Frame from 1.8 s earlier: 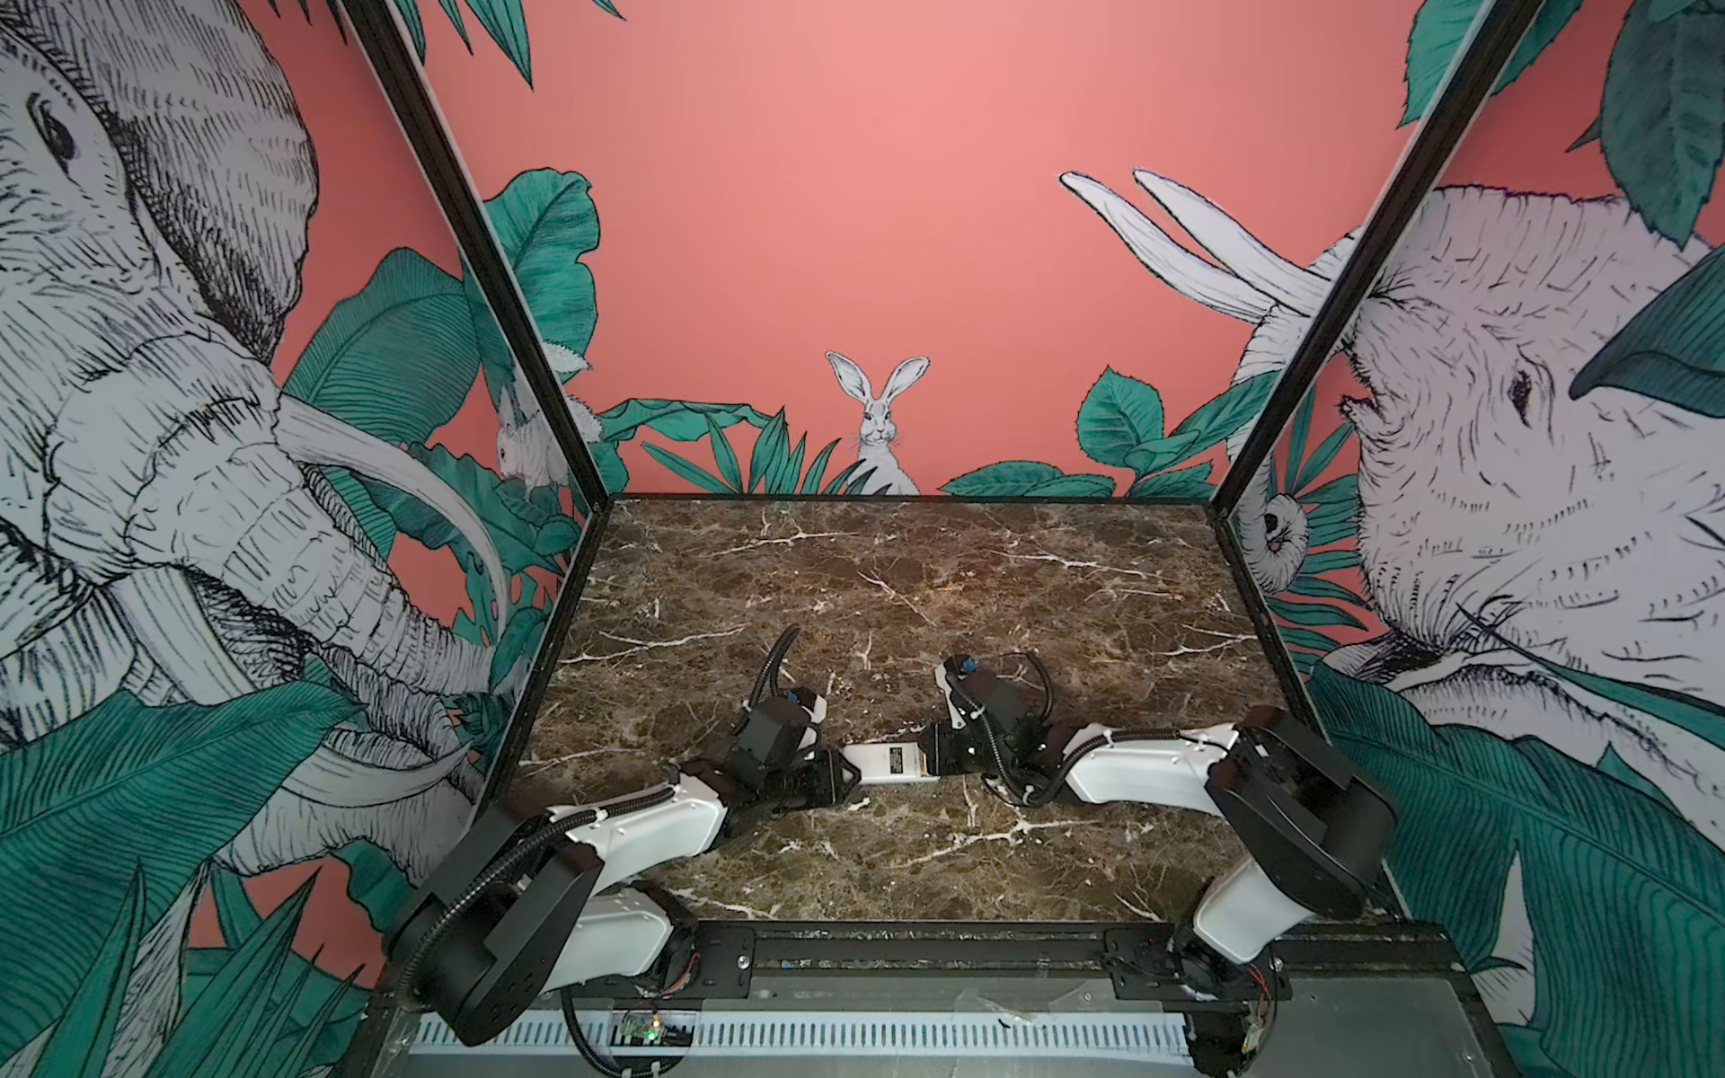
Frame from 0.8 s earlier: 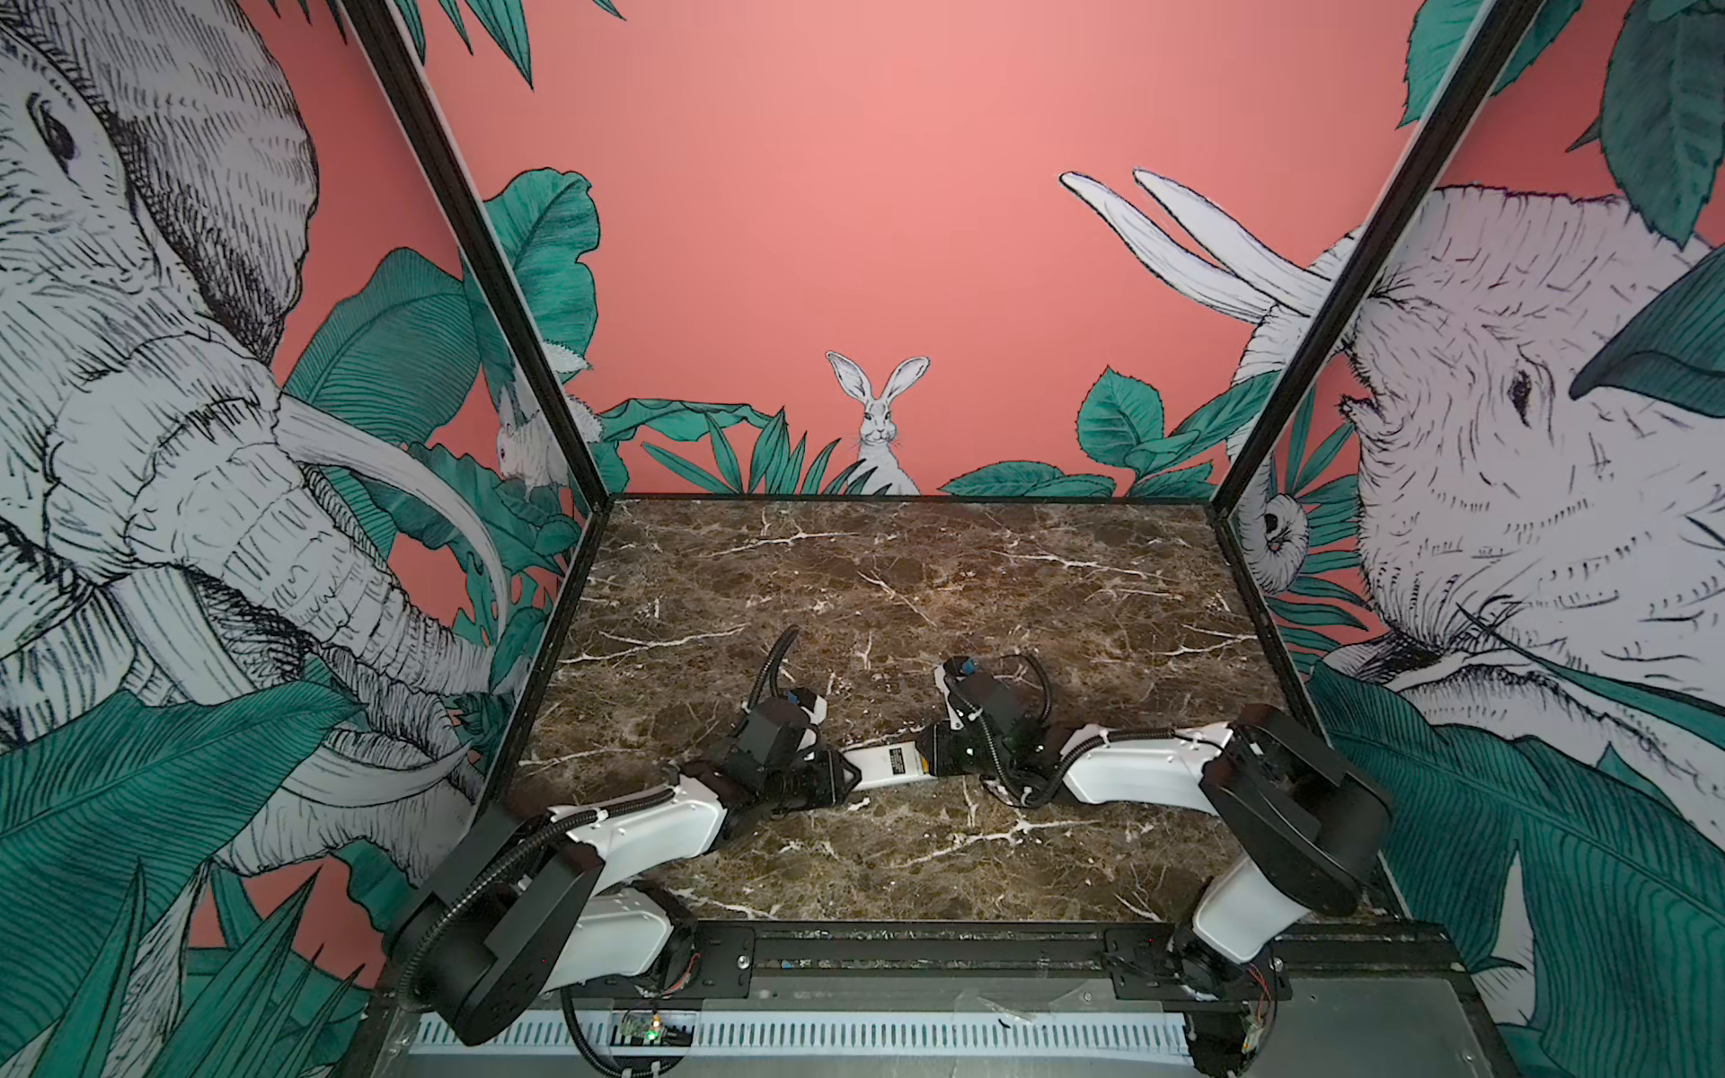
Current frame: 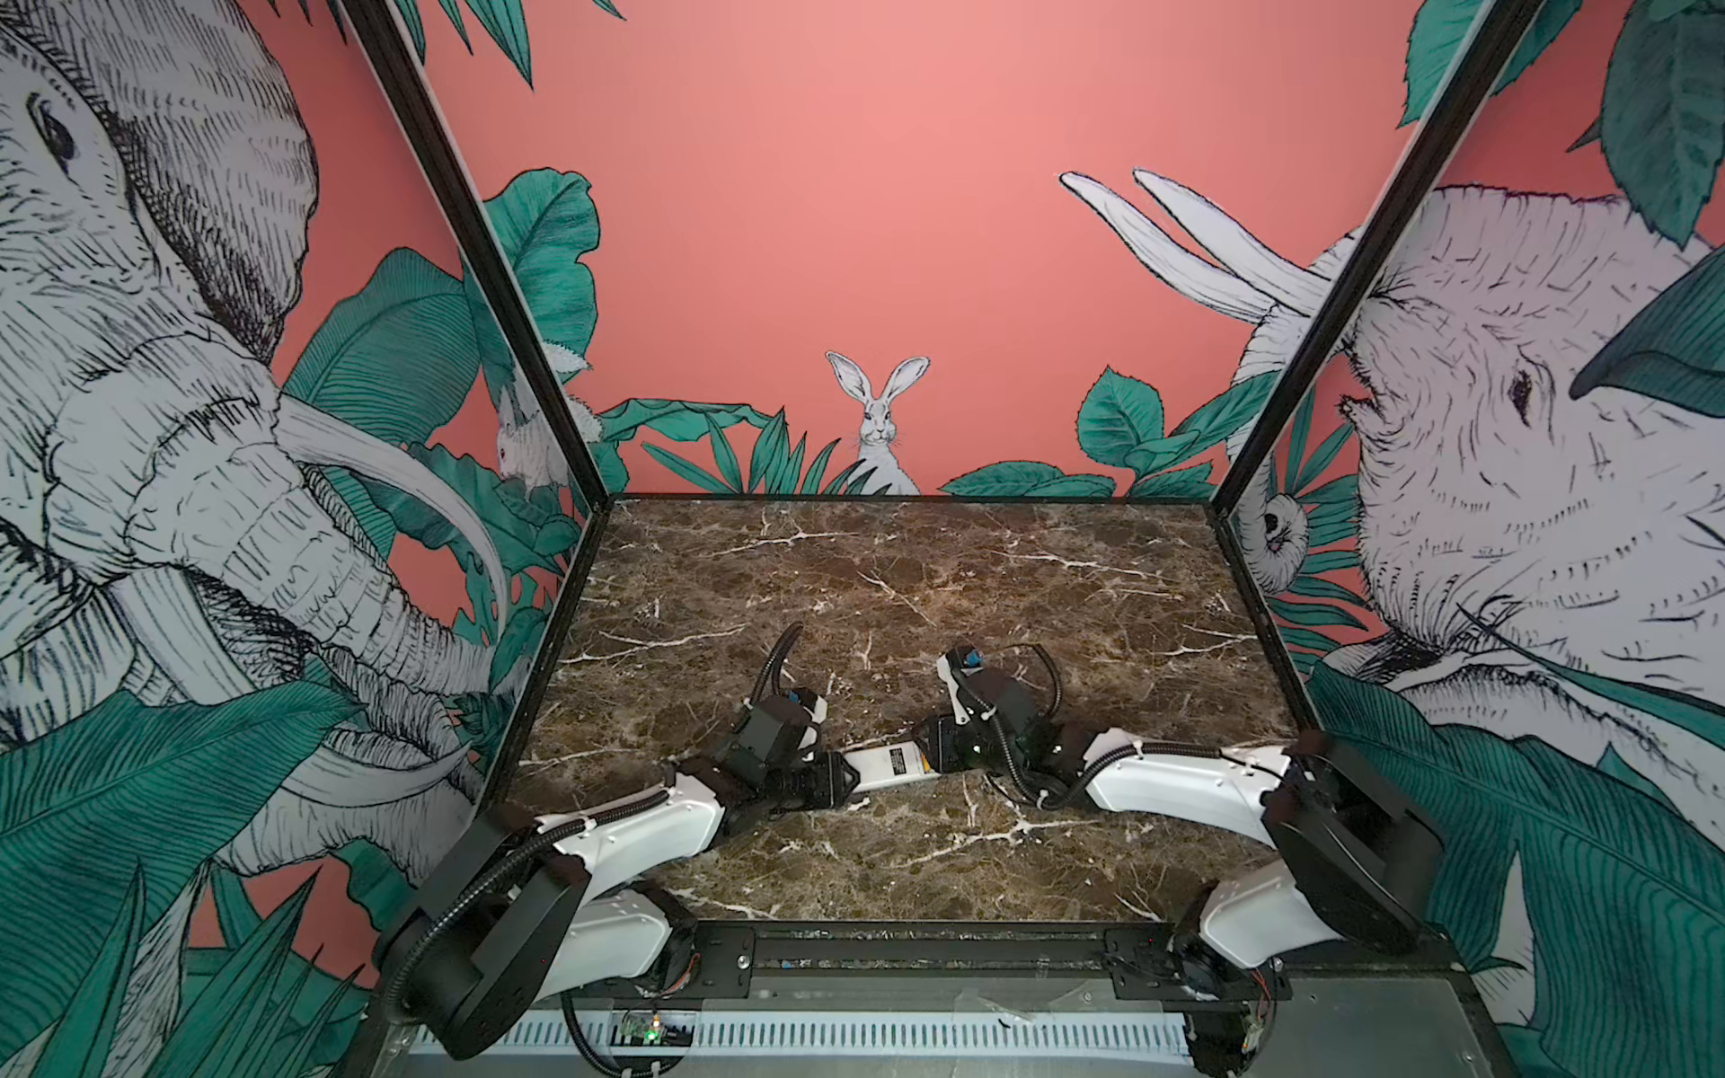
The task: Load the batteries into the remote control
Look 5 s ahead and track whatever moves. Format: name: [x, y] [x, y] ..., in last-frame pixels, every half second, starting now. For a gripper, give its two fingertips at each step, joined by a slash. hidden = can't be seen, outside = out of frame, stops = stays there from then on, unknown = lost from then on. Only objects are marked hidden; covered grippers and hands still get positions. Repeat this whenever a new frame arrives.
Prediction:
robot's right gripper: [910, 733]/[927, 732] [925, 722]/[956, 683] [926, 755]/[930, 707] [925, 757]/[924, 717] [922, 748]/[920, 718] [921, 754]/[919, 731] [922, 759]/[920, 743] [922, 756]/[920, 745] [921, 759]/[920, 747] stops

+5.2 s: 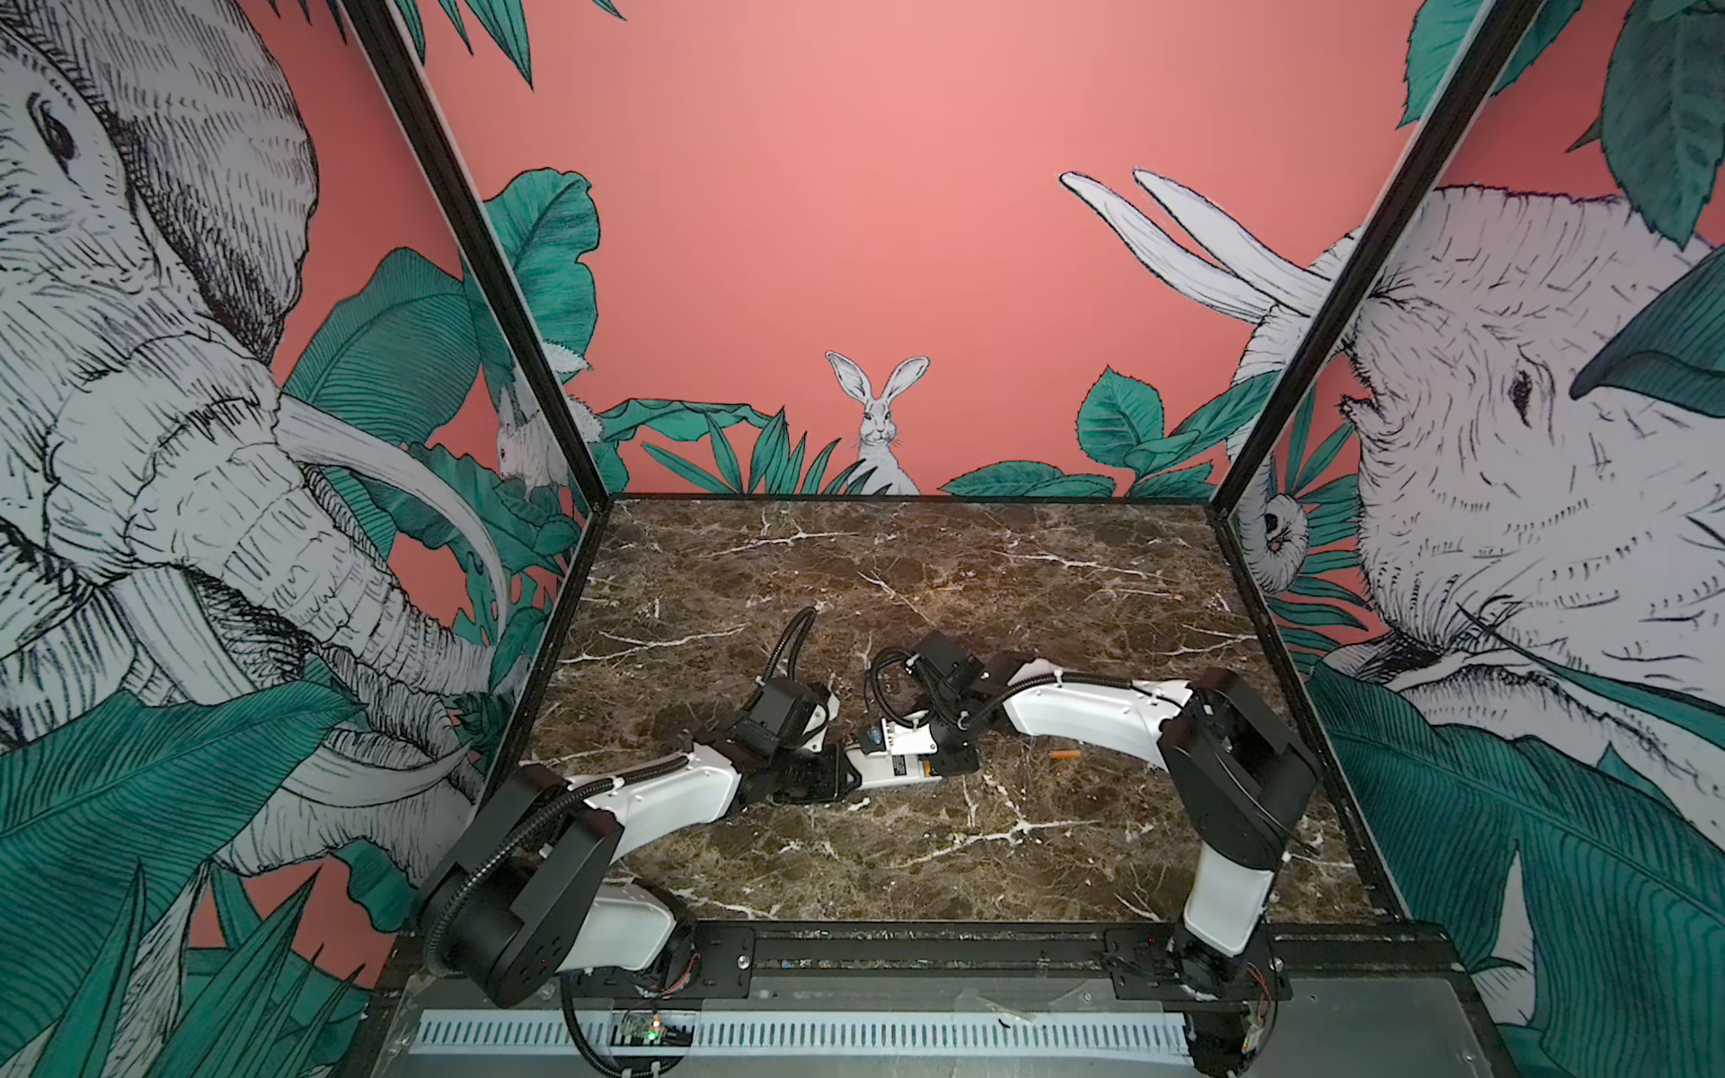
robot's left gripper: [846, 783]/[859, 782] [844, 781]/[858, 780] [834, 776]/[852, 774] [828, 768]/[851, 766] [826, 763]/[854, 763] [826, 754]/[854, 755] [825, 751]/[850, 751] [835, 736]/[858, 736] [840, 737]/[863, 737] stops
robot's right gripper: [912, 761]/[911, 757] [912, 764]/[912, 756] [910, 777]/[910, 748] [911, 775]/[916, 732] [927, 756]/[944, 716] [948, 762]/[970, 736] [929, 765]/[953, 749] stops

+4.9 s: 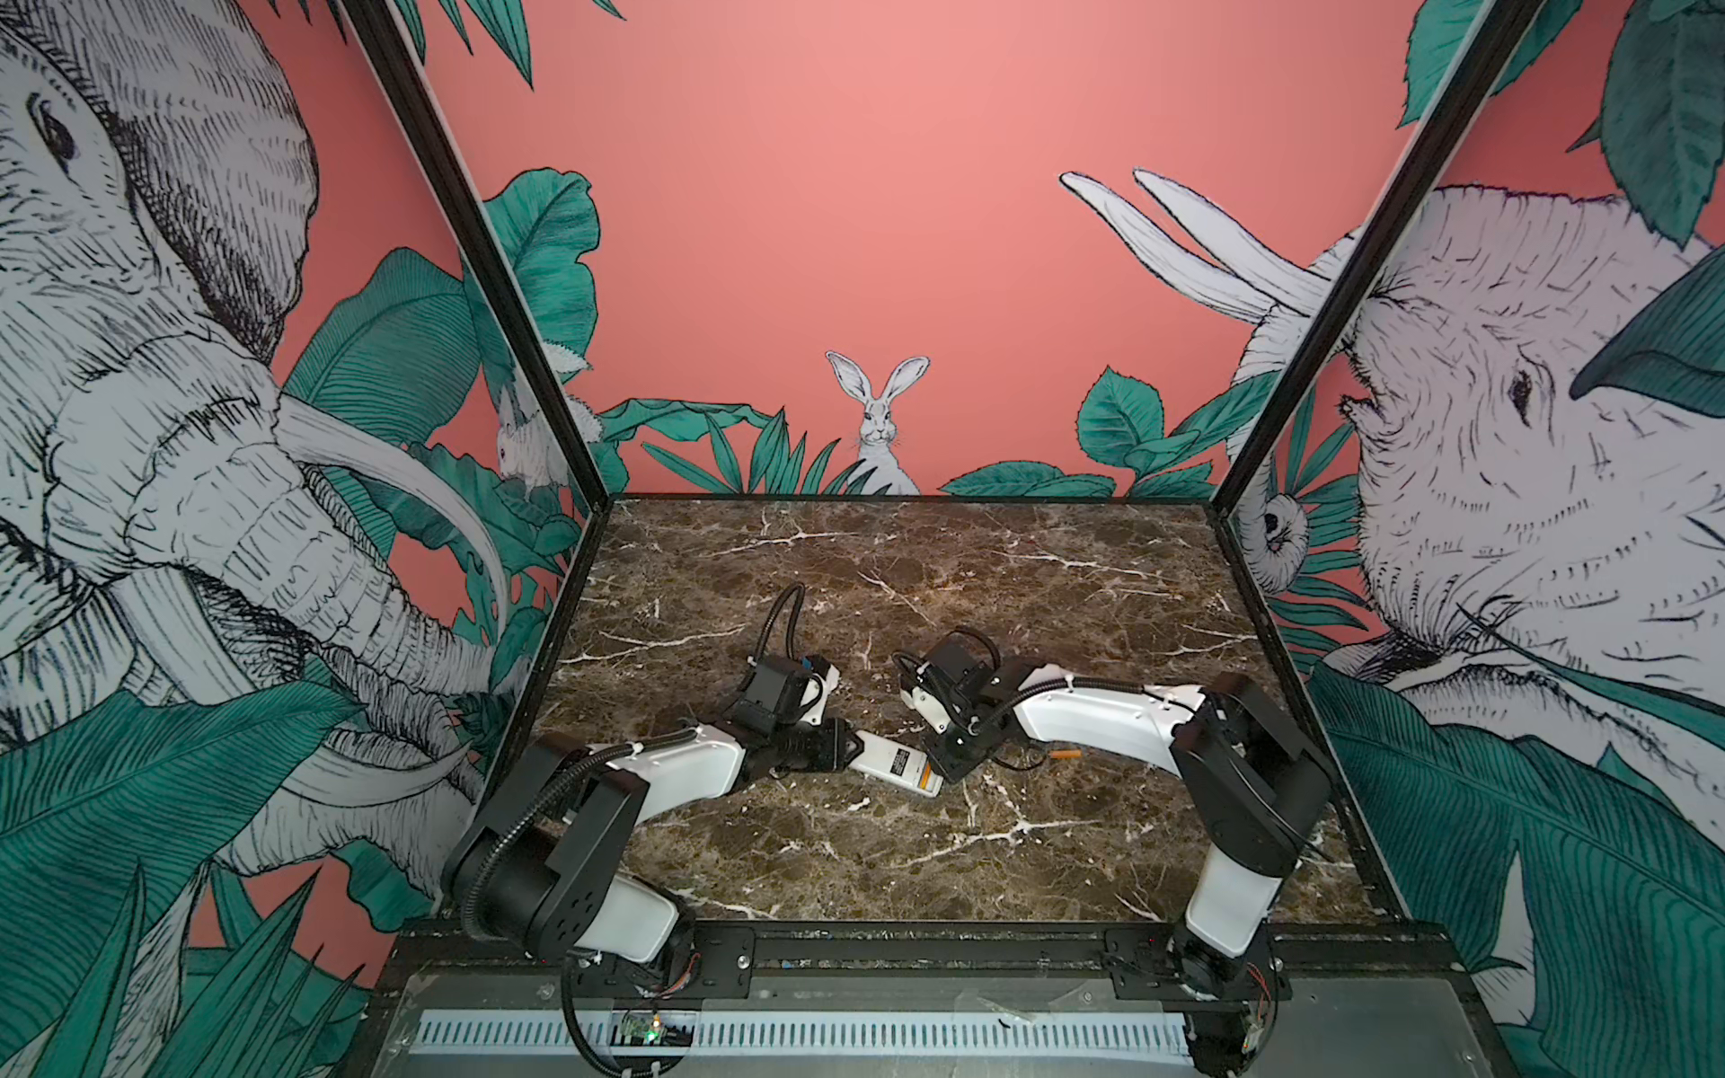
robot's right gripper: [927, 768]/[943, 757] [926, 766]/[946, 752] [945, 755]/[976, 735] [1021, 758]/[1060, 729] [1045, 781]/[1070, 741] [1048, 781]/[1069, 747] [1051, 768]/[1063, 749] [1052, 766]/[1061, 751] [1049, 762]/[1053, 755] [1015, 768]/[1015, 766] [986, 801]/[986, 797]

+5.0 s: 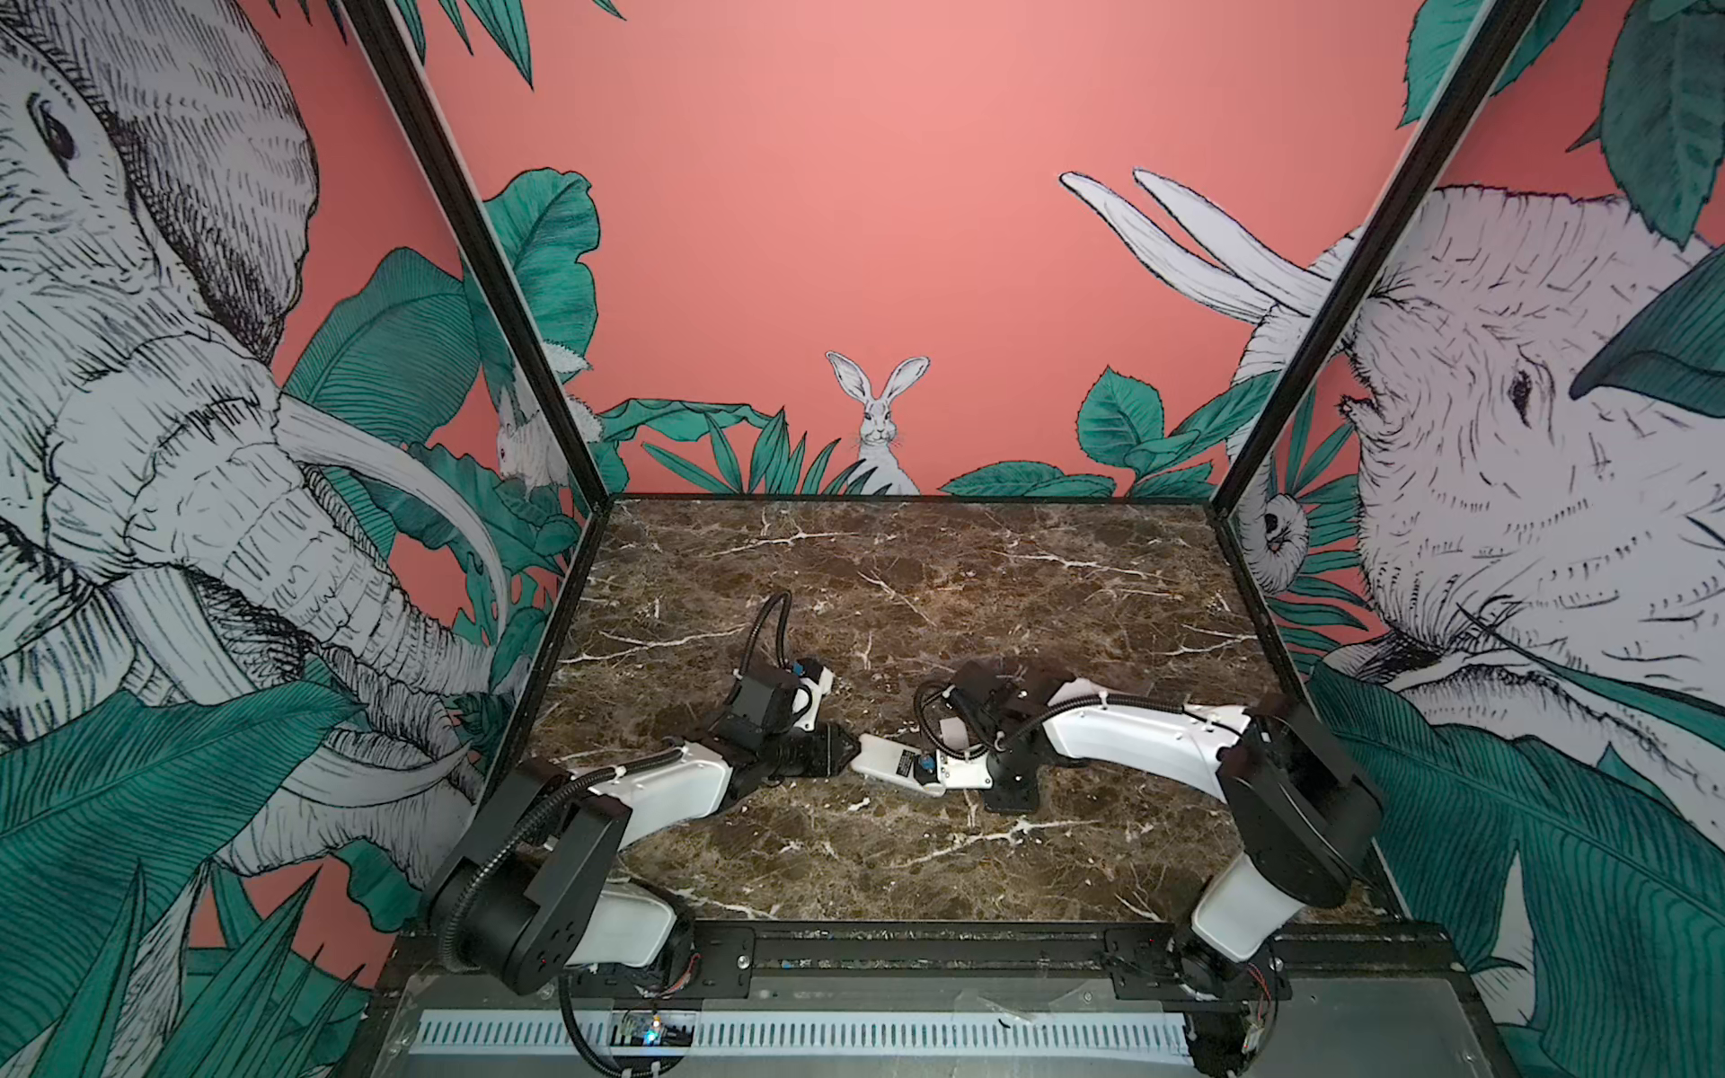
robot's left gripper: [844, 749]/[859, 748] [838, 752]/[854, 752] [836, 749]/[852, 749] [835, 749]/[853, 749] [835, 745]/[854, 746] [836, 738]/[855, 740] [836, 737]/[855, 738] [836, 737]/[855, 738] [835, 738]/[855, 739] [839, 734]/[859, 735] [866, 712]/[883, 714]
robot's right gripper: [986, 801]/[986, 797] [982, 805]/[980, 798] [982, 814]/[978, 794] [949, 768]/[969, 729] [947, 765]/[995, 777] [982, 792]/[1015, 812] [973, 781]/[1002, 801] [964, 785]/[993, 805] [980, 794]/[998, 806] stops

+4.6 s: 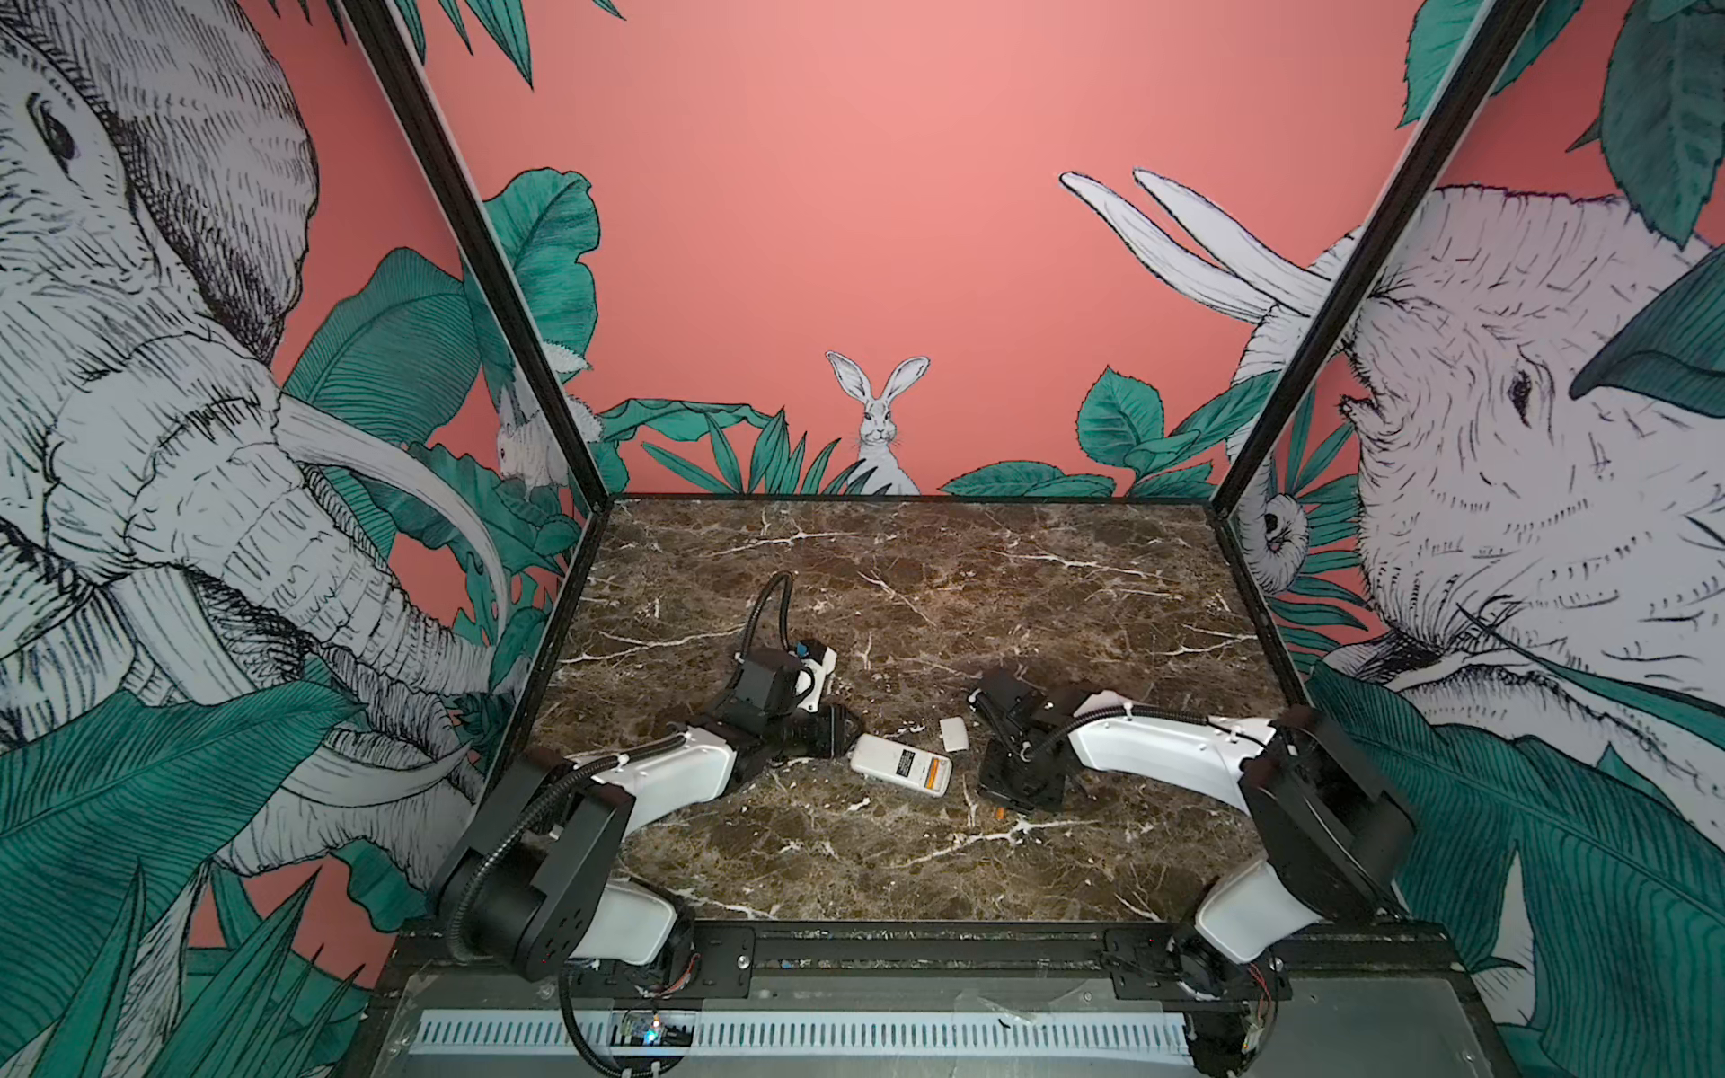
robot's right gripper: [992, 803]/[994, 804] [988, 798]/[990, 798] [981, 778]/[983, 778] [980, 770]/[982, 769] [987, 779]/[989, 778] [987, 788]/[999, 782] [993, 791]/[1001, 788] [995, 788]/[997, 787] [943, 751]/[945, 751] [937, 770]/[940, 770] [938, 773]/[941, 773]

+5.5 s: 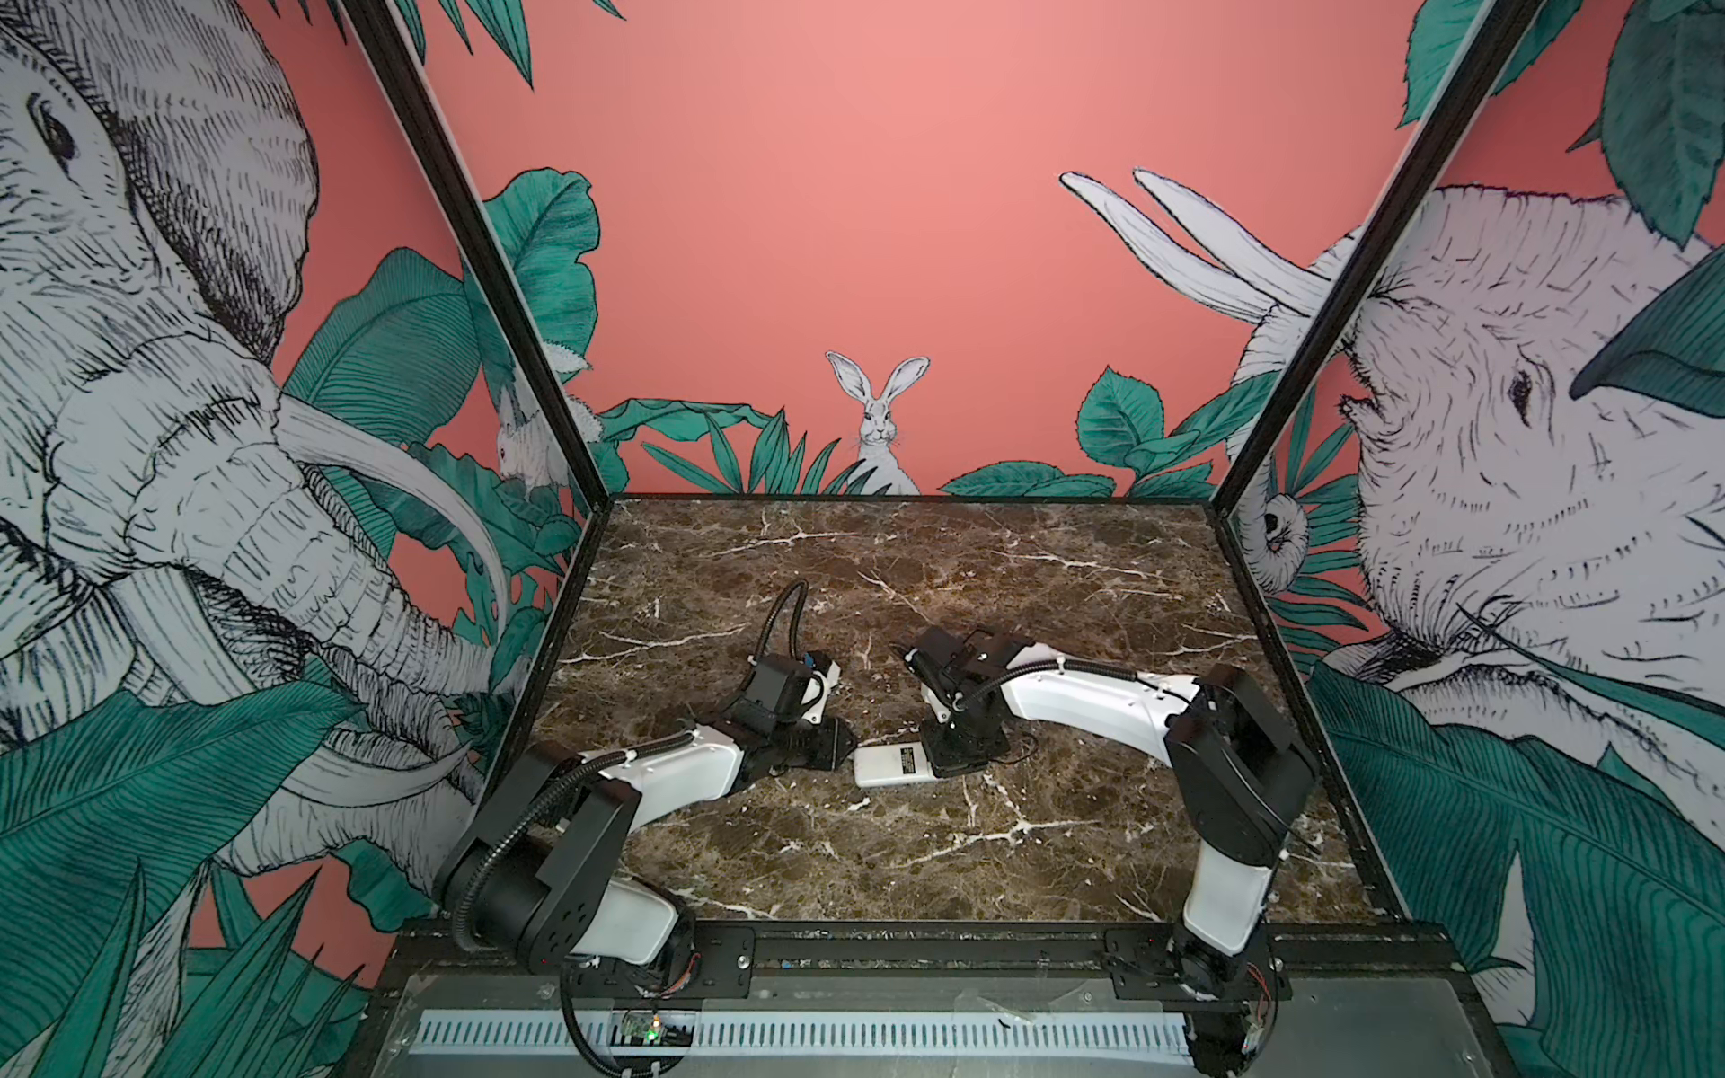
robot's right gripper: [938, 774]/[940, 773] [938, 774]/[940, 774] [938, 774]/[942, 773] [935, 772]/[946, 771] [929, 762]/[945, 759] [935, 750]/[951, 732] [932, 764]/[936, 743] [938, 773]/[939, 749] [940, 780]/[940, 760] stops

